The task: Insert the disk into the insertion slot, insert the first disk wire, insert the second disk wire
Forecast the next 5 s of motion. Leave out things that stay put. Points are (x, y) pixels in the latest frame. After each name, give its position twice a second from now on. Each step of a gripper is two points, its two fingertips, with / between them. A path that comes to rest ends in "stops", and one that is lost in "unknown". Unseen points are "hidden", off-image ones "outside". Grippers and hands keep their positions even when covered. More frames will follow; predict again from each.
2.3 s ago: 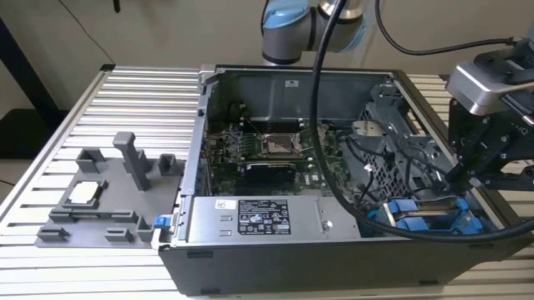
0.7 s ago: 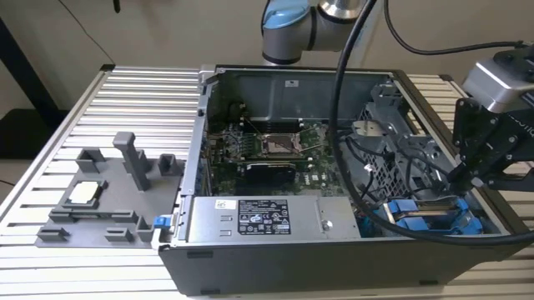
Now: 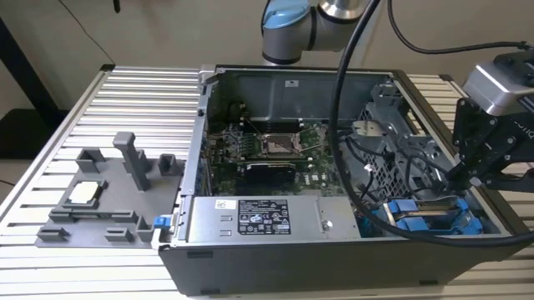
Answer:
gripper: (455, 178)/(459, 184) (455, 180)/(460, 186) (455, 182)/(460, 188) (456, 185)/(460, 192) (454, 186)/(459, 192) (452, 185)/(456, 191) (450, 184)/(454, 190) (450, 184)/(453, 191) (451, 186)/(454, 192) stops

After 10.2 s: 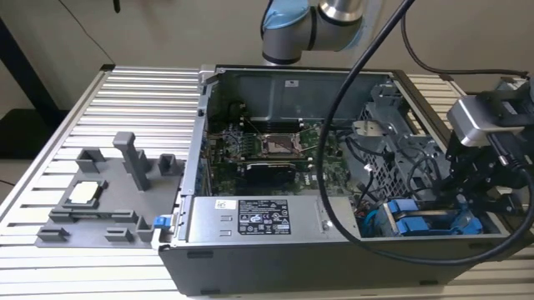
gripper: (444, 188)/(449, 199) (452, 178)/(458, 190) (462, 168)/(468, 179) (465, 164)/(471, 176) (462, 160)/(468, 171) (452, 148)/(458, 159) (443, 139)/(448, 149) (430, 138)/(435, 148) (416, 140)/(421, 149) (402, 141)/(406, 151) (397, 145)/(402, 154)

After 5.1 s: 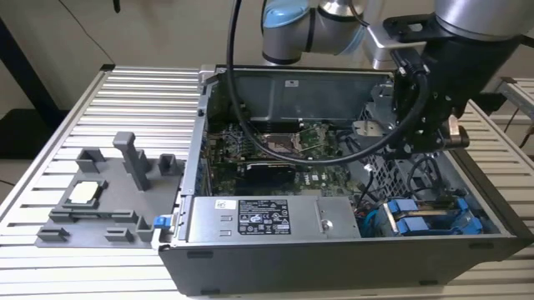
gripper: (397, 146)/(402, 155) (396, 145)/(401, 154) (397, 146)/(402, 155) (396, 146)/(401, 155) (393, 146)/(398, 154) (392, 148)/(397, 156) (388, 151)/(393, 159) (386, 153)/(391, 161) stops

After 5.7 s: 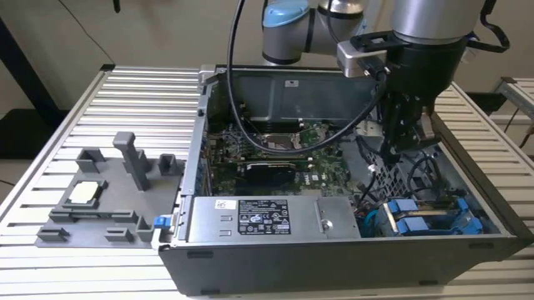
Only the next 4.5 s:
black disk power cable: (371, 151) (377, 154) (384, 159) (391, 164) (395, 166) stops
gripper: (388, 156)/(390, 160) (395, 161)/(396, 165) (402, 169)/(404, 172) (410, 177)/(412, 181) (417, 187)/(420, 191) (418, 189)/(421, 193) (414, 181)/(416, 185) (414, 182)/(416, 186) (416, 185)/(419, 190) (421, 189)/(424, 193)

